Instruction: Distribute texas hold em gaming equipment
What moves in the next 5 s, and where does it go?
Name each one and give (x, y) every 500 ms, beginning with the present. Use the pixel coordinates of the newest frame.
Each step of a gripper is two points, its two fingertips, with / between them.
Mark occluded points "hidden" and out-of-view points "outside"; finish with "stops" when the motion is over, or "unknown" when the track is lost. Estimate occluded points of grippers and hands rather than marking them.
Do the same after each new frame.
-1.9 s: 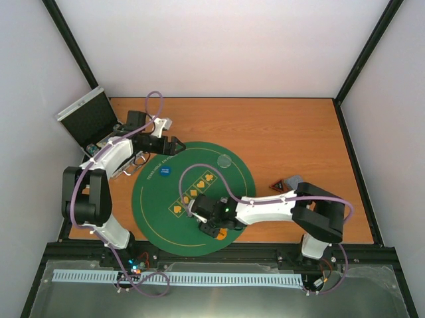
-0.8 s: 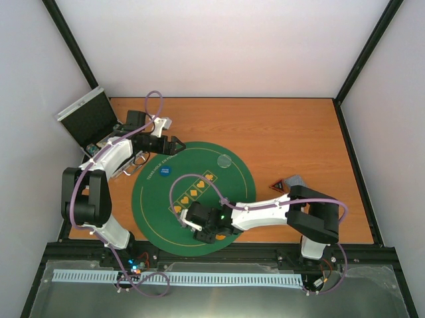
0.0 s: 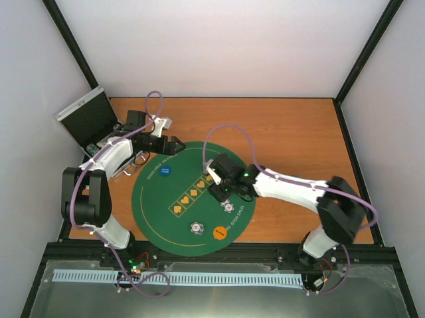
black and white poker chip stack: (228, 206) (228, 207) (234, 211) (236, 215) hidden hidden hidden hidden hidden hidden (233, 211)
robot's left gripper: (171, 145)/(185, 147) (170, 144)/(184, 146) (170, 144)/(184, 146) (170, 144)/(184, 146) (170, 144)/(184, 146) (170, 144)/(184, 146) (170, 144)/(184, 146) (170, 144)/(184, 146) (170, 144)/(184, 146) (170, 144)/(184, 146) (160, 131)/(178, 138)
robot's right gripper: (211, 193)/(220, 183) (218, 199)/(224, 193) (224, 207)/(228, 202) (222, 209)/(233, 199) (229, 220)/(243, 209) (231, 219)/(239, 214) (231, 218)/(239, 212) (229, 212)/(237, 206) (229, 214)/(236, 207) (225, 216)/(239, 203) (215, 182)/(236, 168)

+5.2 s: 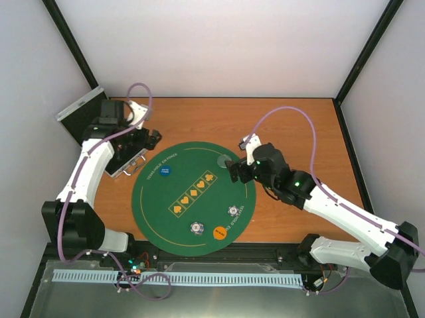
robot's left gripper: (138, 129)/(160, 137) (89, 145)/(115, 148) (92, 148)/(116, 150) (91, 145)/(109, 148) (90, 142)/(102, 146) (92, 145)/(101, 149) (91, 148)/(99, 151) (92, 149)/(101, 153) (90, 149)/(101, 153) (90, 149)/(101, 153) (94, 153)/(105, 158)
robot's right gripper: (226, 162)/(250, 150) (230, 160)/(254, 148) (228, 163)/(252, 151) (226, 165)/(248, 153) (216, 157)/(238, 146) (218, 161)/(240, 150) (218, 161)/(240, 150) stops

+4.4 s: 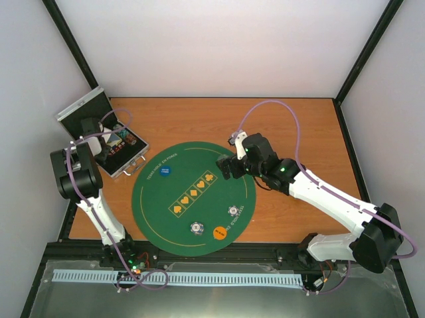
blue-green poker chips: hidden hidden hidden hidden hidden (167, 139) (171, 157) (176, 164) (180, 163) (185, 169) (185, 168)
robot's left gripper: (90, 149)/(100, 153) (94, 154)/(105, 158) (93, 150)/(104, 154) (97, 150)/(103, 152) (97, 137)/(104, 139) (154, 128)/(158, 129) (178, 164)/(181, 164) (179, 164)/(182, 165) (179, 162)/(184, 162) (177, 161)/(184, 161) (168, 147)/(182, 152)
robot's right gripper: (217, 163)/(239, 151) (217, 164)/(238, 152) (217, 165)/(239, 153) (218, 166)/(240, 154) (219, 163)/(241, 151) (184, 148)/(203, 129) (181, 159)/(197, 140) (192, 170)/(208, 151) (193, 172)/(209, 153) (192, 173)/(207, 154) (192, 175)/(207, 156)

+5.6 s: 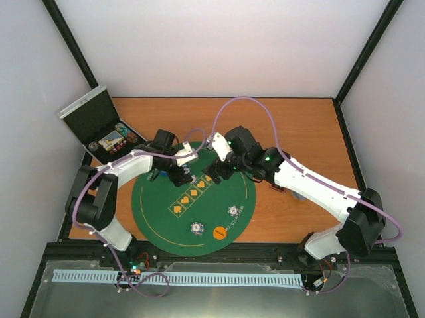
blue-green poker chips: (185, 170) hidden (186, 170) (181, 168) (181, 167) (180, 165) (181, 162) stops
robot's left gripper: (183, 162)/(193, 180) (186, 161)/(196, 180) (180, 151)/(191, 169) (174, 147)/(186, 164) (171, 157)/(180, 177) (168, 154)/(177, 173) (170, 146)/(179, 164) (182, 152)/(189, 170) (183, 155)/(190, 171) (176, 149)/(184, 165) (153, 137)/(170, 155)
robot's right gripper: (203, 171)/(220, 151) (208, 172)/(225, 152) (208, 172)/(225, 153) (209, 173)/(225, 154) (210, 174)/(226, 155) (211, 173)/(228, 154) (212, 175)/(229, 155) (215, 173)/(231, 153) (230, 163)/(251, 149) (245, 154)/(269, 145) (252, 155)/(277, 148)

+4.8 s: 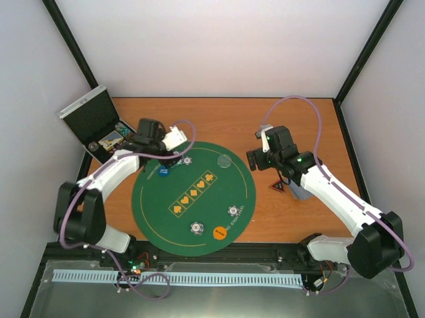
robot's left gripper: (169, 138)/(181, 156) (147, 144)/(165, 161) (149, 149)/(168, 163) (151, 151)/(169, 165) stops
robot's right gripper: (248, 156)/(273, 147) (259, 149)/(285, 142) (292, 143)/(319, 147) (298, 173)/(317, 187) (297, 186)/(310, 200) (295, 186)/(304, 198) (294, 185)/(303, 197) (296, 167)/(314, 184) (291, 156)/(316, 151) (289, 184)/(309, 172) (291, 195)/(310, 182)

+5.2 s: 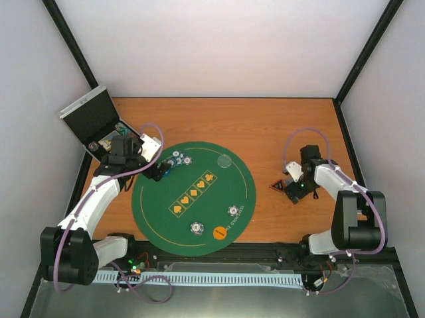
blue-gray deck of cards: (297, 186) (297, 186) (297, 186) (297, 186) (297, 186) (297, 185) (283, 179) (222, 168) (179, 173) (176, 171) (174, 171)
robot's left gripper: (152, 151)/(170, 165) (152, 151)/(170, 165) (152, 151)/(170, 165) (152, 151)/(170, 165) (152, 151)/(170, 166) (152, 152)/(170, 166) (153, 149)/(171, 163) (164, 141)/(177, 157) (172, 153)/(179, 165) (172, 157)/(178, 165) (176, 162)/(177, 163)
robot's right gripper: (290, 198)/(308, 185) (288, 198)/(305, 185) (287, 197)/(304, 185) (289, 196)/(307, 184) (291, 194)/(303, 186) (292, 192)/(303, 185) (286, 184)/(295, 175) (225, 172)/(227, 159) (186, 176)/(185, 163) (183, 173)/(183, 160) (183, 172)/(182, 157)

